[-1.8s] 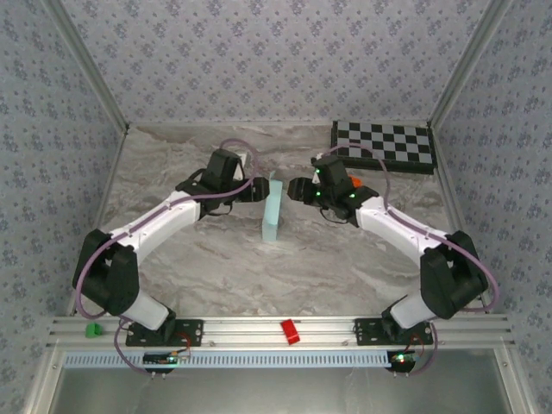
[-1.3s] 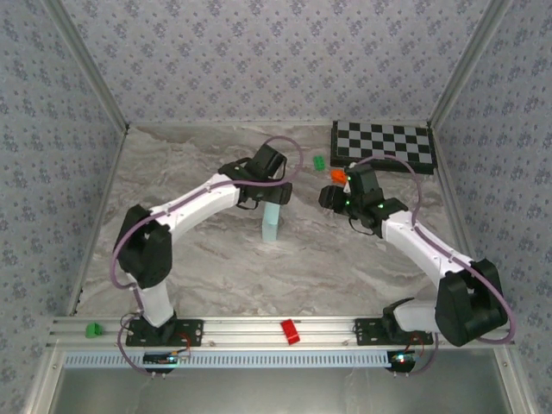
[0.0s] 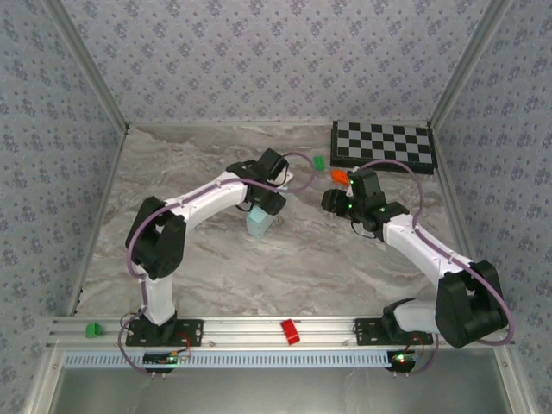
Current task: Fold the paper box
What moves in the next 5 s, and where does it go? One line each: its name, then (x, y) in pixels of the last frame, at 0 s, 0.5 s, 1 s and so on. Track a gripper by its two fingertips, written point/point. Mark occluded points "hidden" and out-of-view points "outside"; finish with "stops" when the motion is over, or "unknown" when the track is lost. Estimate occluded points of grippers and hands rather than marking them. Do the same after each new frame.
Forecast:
robot's left gripper: (264, 196)/(275, 205) (262, 198)/(269, 210) (263, 195)/(266, 209) (266, 194)/(266, 208) (267, 188)/(267, 209) (255, 154)/(267, 178) (204, 177)/(228, 183) (211, 200)/(231, 201) (221, 200)/(237, 199) (226, 203)/(239, 202) (229, 201)/(239, 200)
robot's right gripper: (327, 200)/(341, 204) (327, 199)/(341, 204) (327, 201)/(342, 205) (328, 201)/(342, 205) (328, 202)/(342, 207) (323, 195)/(339, 197) (311, 185)/(326, 183) (292, 191)/(305, 186) (289, 194)/(301, 190) stops

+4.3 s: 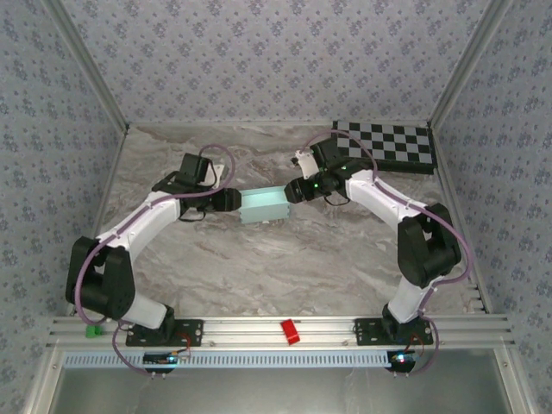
robot's right gripper: (288, 195)/(300, 191) (290, 193)/(299, 191) (290, 194)/(295, 192) (286, 193)/(292, 192) (284, 192)/(290, 191) stops

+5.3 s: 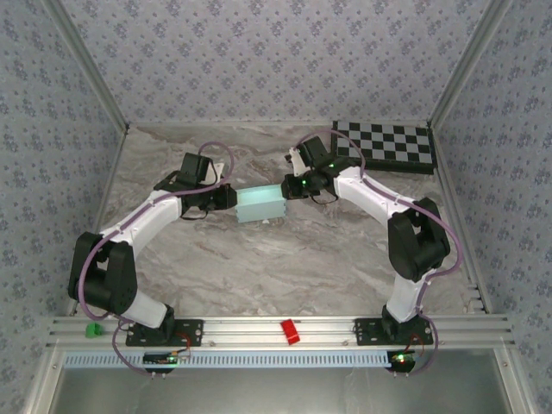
robot's left gripper: (233, 200)/(235, 200) (233, 205)/(235, 204) (232, 205)/(236, 205) (231, 203)/(238, 203) (226, 196)/(237, 196) (224, 192)/(238, 189) (226, 194)/(239, 191) (227, 196)/(239, 194) (228, 200)/(240, 198) (228, 204)/(240, 201) (229, 207)/(240, 204)
robot's right gripper: (284, 193)/(285, 193) (285, 198)/(285, 198) (284, 199)/(287, 199) (281, 199)/(288, 199) (280, 193)/(291, 192) (277, 184)/(288, 184) (278, 188)/(289, 188) (279, 189)/(289, 190) (279, 193)/(290, 194) (280, 197)/(290, 197) (281, 199)/(291, 200)

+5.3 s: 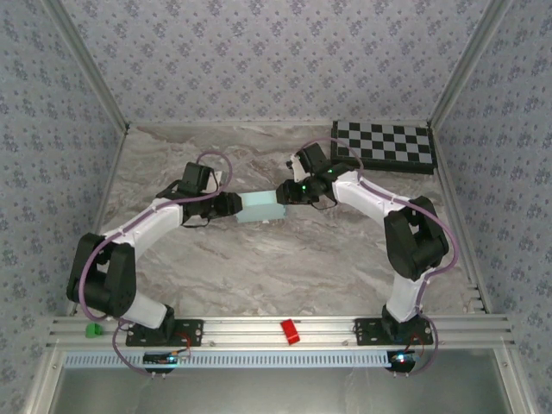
light blue paper box: (260, 206) (261, 206) (261, 206) (261, 206) (261, 206) (261, 204) (261, 203) (256, 191) stops
robot's left gripper: (228, 209)/(239, 206) (220, 194)/(241, 192) (237, 180)/(255, 196) (253, 187)/(258, 210) (255, 191)/(258, 212) (257, 194)/(259, 205) (258, 193)/(260, 203) (249, 185)/(252, 196) (250, 180)/(254, 190) (252, 182)/(257, 195) (252, 182)/(258, 203)
robot's right gripper: (281, 199)/(290, 199) (281, 184)/(294, 184) (302, 194)/(316, 193) (311, 206)/(325, 206) (310, 205)/(324, 204) (311, 206)/(325, 205) (312, 206)/(326, 205) (318, 206)/(332, 205) stops

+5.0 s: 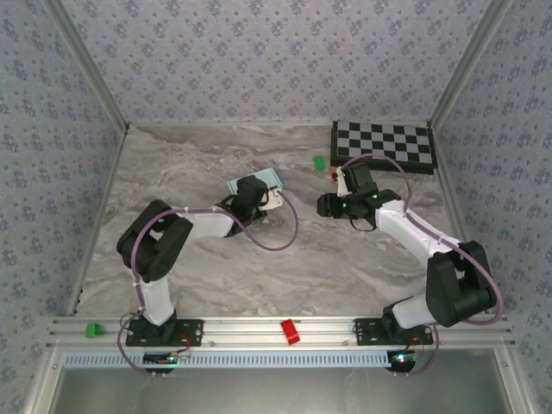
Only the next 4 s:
robot's left gripper: (252, 182)/(258, 203) (251, 176)/(263, 202) (203, 163)/(231, 180) (147, 187)/(180, 184) (145, 209)/(176, 205) (157, 200)/(187, 199) (160, 197)/(189, 197) (156, 199)/(185, 196) (155, 200)/(184, 197)
robot's right gripper: (321, 207)/(335, 207) (322, 208)/(336, 209) (338, 206)/(352, 207) (375, 207)/(390, 211) (383, 205)/(399, 209) (372, 198)/(390, 199) (371, 194)/(389, 194) (365, 197)/(394, 197) (366, 197)/(395, 197)

